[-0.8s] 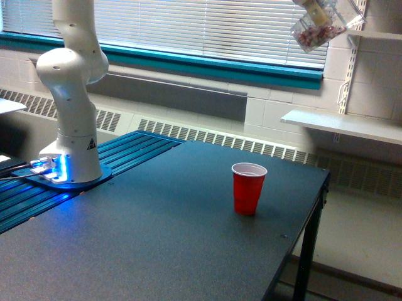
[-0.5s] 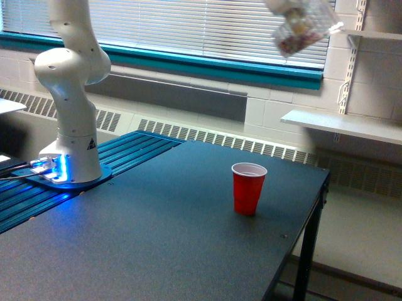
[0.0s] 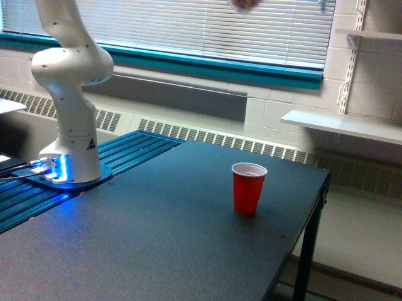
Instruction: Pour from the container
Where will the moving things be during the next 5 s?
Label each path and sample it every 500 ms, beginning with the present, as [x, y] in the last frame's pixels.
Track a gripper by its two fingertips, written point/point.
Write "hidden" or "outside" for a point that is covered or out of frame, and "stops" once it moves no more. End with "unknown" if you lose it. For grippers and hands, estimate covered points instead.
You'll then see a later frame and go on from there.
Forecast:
clear plastic cup: [250, 2] [235, 28] [223, 52] [215, 76] [208, 101] [219, 121] [226, 134] [231, 141] [232, 140] [231, 140] [228, 141]
red and white beads: [246, 4] [229, 38] [216, 66] [208, 88] [200, 109] [212, 130] [219, 143] [224, 149] stops
gripper: outside [234, 9]/[235, 8] [219, 61]/[221, 60] [210, 86]/[212, 85] [205, 107]/[206, 106] [214, 127]/[216, 126] [224, 141]/[226, 139] [226, 146]/[227, 145] [230, 143]/[231, 142] [224, 142]/[225, 141] [219, 142]/[220, 141]

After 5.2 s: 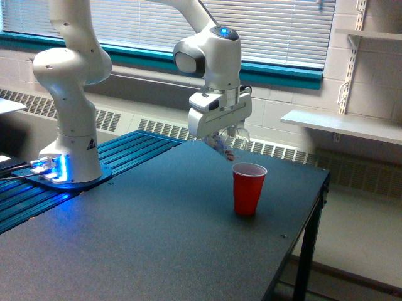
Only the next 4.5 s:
clear plastic cup: [227, 141] [232, 138] [234, 137] [235, 139] [239, 138] [241, 137] [241, 137] [239, 136] [238, 136] [238, 133]
red and white beads: [223, 149] [226, 144] [227, 143] [234, 150] [241, 155] hidden hidden hidden hidden hidden
gripper: [220, 141]/[222, 140] [224, 137]/[226, 136] [227, 136]/[229, 135] [226, 137]/[228, 136] [229, 135]/[232, 134] [231, 134]/[233, 133] [233, 134]/[235, 132] [232, 134]/[234, 133] [230, 133]/[232, 132] [228, 129]/[231, 128]

